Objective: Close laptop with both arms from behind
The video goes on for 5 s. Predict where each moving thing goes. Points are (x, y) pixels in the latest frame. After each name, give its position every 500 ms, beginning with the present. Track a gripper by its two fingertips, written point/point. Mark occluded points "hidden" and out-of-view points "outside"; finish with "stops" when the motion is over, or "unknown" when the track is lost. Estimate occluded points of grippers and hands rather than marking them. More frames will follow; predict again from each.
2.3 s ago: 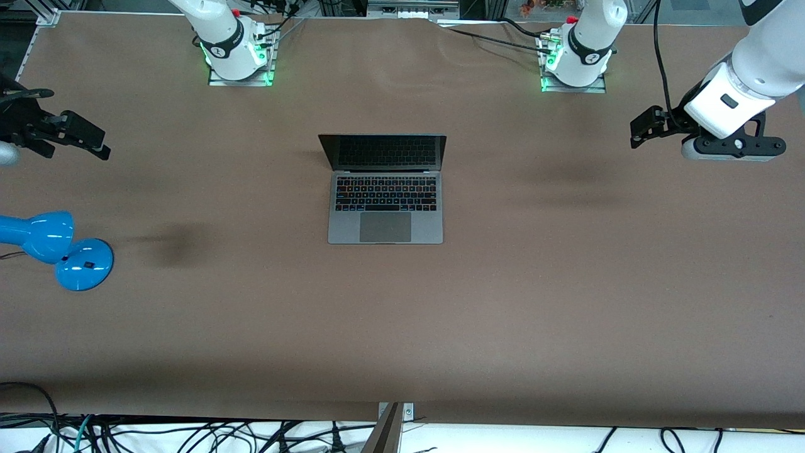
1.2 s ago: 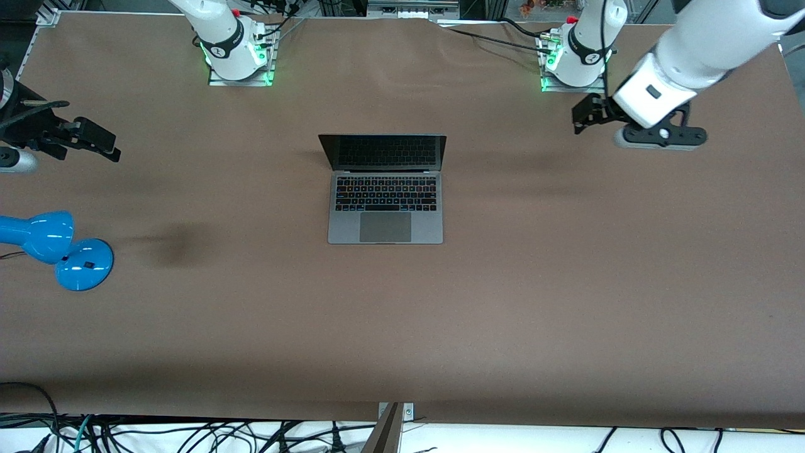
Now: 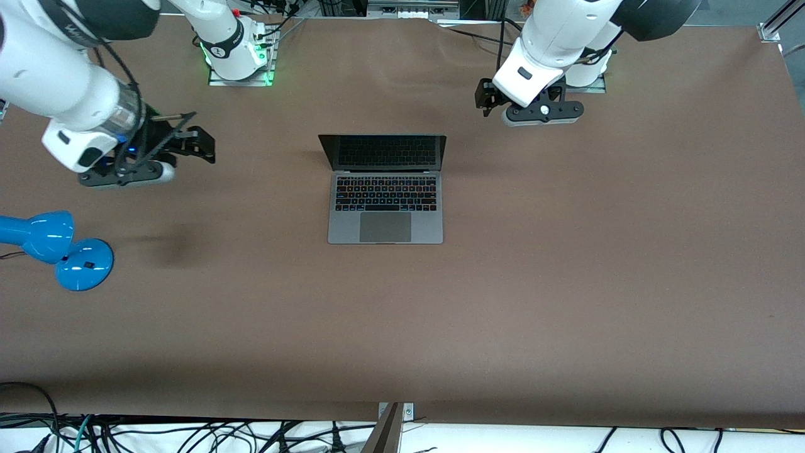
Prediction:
robot's left gripper: (485, 113)/(521, 110) (486, 118)/(490, 117) (465, 113)/(465, 113) (453, 115)/(453, 115) (444, 115)/(444, 115) (436, 118)/(436, 118) (432, 126)/(433, 126) (432, 135)/(432, 135) (431, 139)/(432, 139) (431, 148)/(431, 148) (430, 157)/(430, 157)
robot's right gripper: (176, 163)/(213, 159) (249, 148)/(269, 148) (302, 135)/(309, 135) (336, 122)/(337, 122) (347, 125)/(347, 125) (347, 130)/(347, 130) (347, 128)/(347, 128) (346, 128)/(346, 128) (340, 134)/(340, 134) (333, 142)/(333, 142) (329, 150)/(329, 150)

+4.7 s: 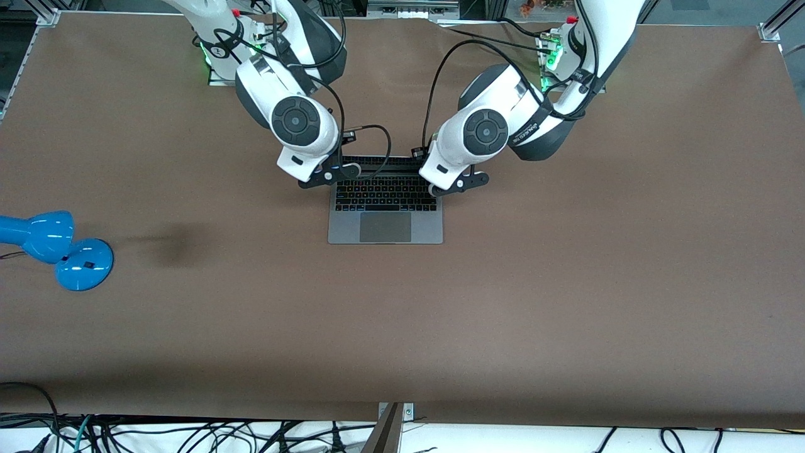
robot's left gripper: (431, 153)/(431, 152) (430, 160)/(430, 160) (431, 170)/(431, 170) (430, 177)/(430, 177) (431, 185)/(431, 185) (431, 191)/(431, 191) (430, 198)/(430, 198) (431, 205)/(431, 205) stops
robot's right gripper: (330, 145)/(331, 145) (328, 154)/(328, 154) (328, 164)/(329, 164) (321, 176)/(322, 176) (324, 186)/(324, 185) (326, 192)/(326, 192) (327, 202)/(327, 202) (327, 213)/(328, 213) (332, 223)/(332, 223) stops

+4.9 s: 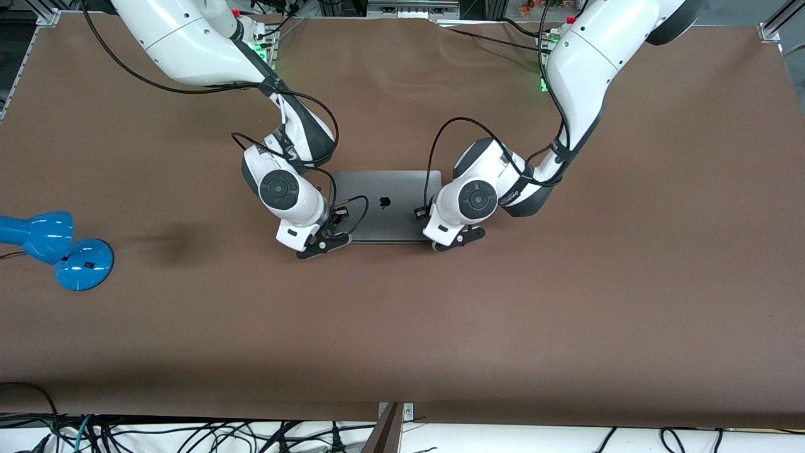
robot's left gripper: (432, 208)/(432, 208) (433, 209)/(433, 209) (433, 212)/(433, 212) (433, 212)/(433, 212) (431, 225)/(452, 218) (442, 212)/(476, 203) (467, 175)/(505, 169) (496, 146)/(538, 142) (545, 121)/(592, 120) (619, 111)/(669, 113) (628, 111)/(678, 113)
robot's right gripper: (331, 228)/(331, 227) (333, 232)/(333, 232) (333, 232)/(333, 232) (329, 236)/(331, 236) (294, 243)/(321, 235) (233, 233)/(274, 227) (152, 189)/(202, 188) (72, 143)/(124, 148) (44, 139)/(95, 140) stops

